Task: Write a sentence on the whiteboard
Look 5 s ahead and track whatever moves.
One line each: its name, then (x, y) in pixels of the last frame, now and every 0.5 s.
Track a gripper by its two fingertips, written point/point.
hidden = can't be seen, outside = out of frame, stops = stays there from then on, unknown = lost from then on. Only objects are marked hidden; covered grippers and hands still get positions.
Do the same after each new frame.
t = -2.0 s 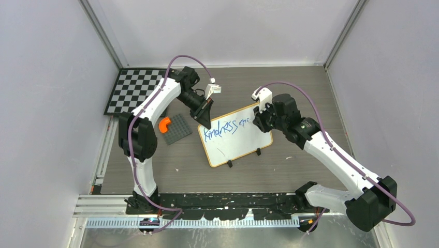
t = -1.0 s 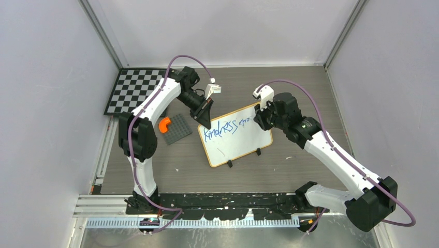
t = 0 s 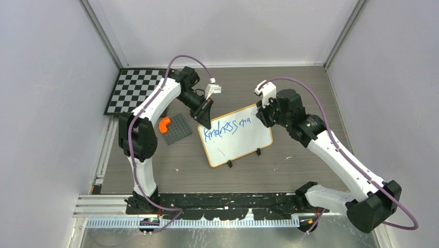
robot's left gripper: (211, 128)/(211, 128) (211, 128)/(211, 128) (211, 128)/(211, 128) (211, 128)/(211, 128) (211, 128)/(211, 128) (212, 128)/(212, 128) (212, 128)/(212, 128) (212, 128)/(212, 128) (213, 124)/(215, 127) (217, 115)/(221, 120) (228, 117)/(231, 122)
robot's right gripper: (258, 114)/(260, 113) (258, 118)/(259, 117) (259, 120)/(261, 118) (259, 114)/(260, 113) (260, 122)/(262, 121) (259, 118)/(261, 117) (258, 118)/(259, 117) (262, 117)/(264, 116) (256, 121)/(257, 120) (258, 124)/(259, 123) (263, 121)/(264, 120)

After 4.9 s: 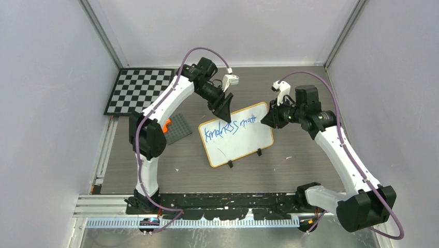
robot's left gripper: (227, 115)/(231, 121) (231, 121)/(234, 125) (232, 123)/(233, 125) stops

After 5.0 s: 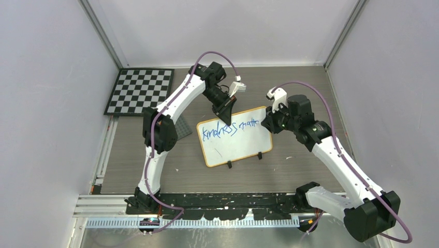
marker pen: (265, 124) (268, 125) (268, 124) (268, 121) (270, 125) (270, 125) (270, 123) (272, 120) stops
robot's right gripper: (263, 123)/(265, 122) (266, 124)/(267, 123) (266, 123)/(268, 122) (267, 120)/(268, 119) (268, 123)/(270, 122) (268, 124)/(270, 123) (269, 122)/(270, 121) (271, 119)/(272, 118) stops

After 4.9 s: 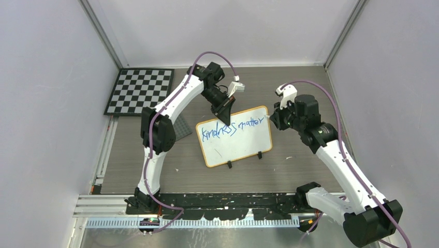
marker pen: (273, 118) (273, 121) (273, 124) (266, 128) (251, 138) (236, 147) (234, 153) stops
robot's left gripper: (230, 125)/(230, 125) (230, 125)/(230, 125) (230, 124)/(230, 125) (229, 124)/(230, 125) (219, 121)/(222, 125) (209, 129)/(212, 131) (212, 129)/(212, 129) stops
robot's right gripper: (271, 117)/(273, 117) (271, 120)/(272, 119) (271, 122)/(273, 121) (264, 127)/(265, 126) (249, 138)/(250, 136) (232, 148)/(233, 146) (232, 154)/(233, 152) (232, 148)/(232, 146) (232, 151)/(232, 149) (232, 147)/(233, 145) (235, 155)/(235, 153)

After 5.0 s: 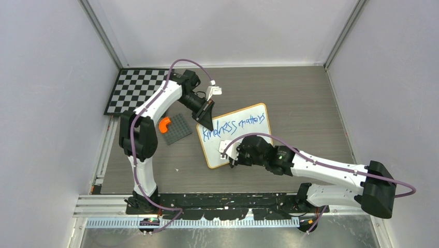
marker pen: (235, 156) (235, 151) (235, 150) (237, 152) (236, 149) (235, 150) (235, 150) (236, 148) (238, 153) (244, 148) (239, 147)
robot's right gripper: (235, 155)/(235, 153) (233, 148)/(234, 146) (237, 148)/(238, 146) (238, 154)/(238, 152) (234, 145)/(235, 143) (237, 151)/(237, 149) (235, 147)/(236, 145) (237, 143)/(238, 141) (241, 153)/(241, 151) (242, 142)/(243, 141) (241, 143)/(242, 142)

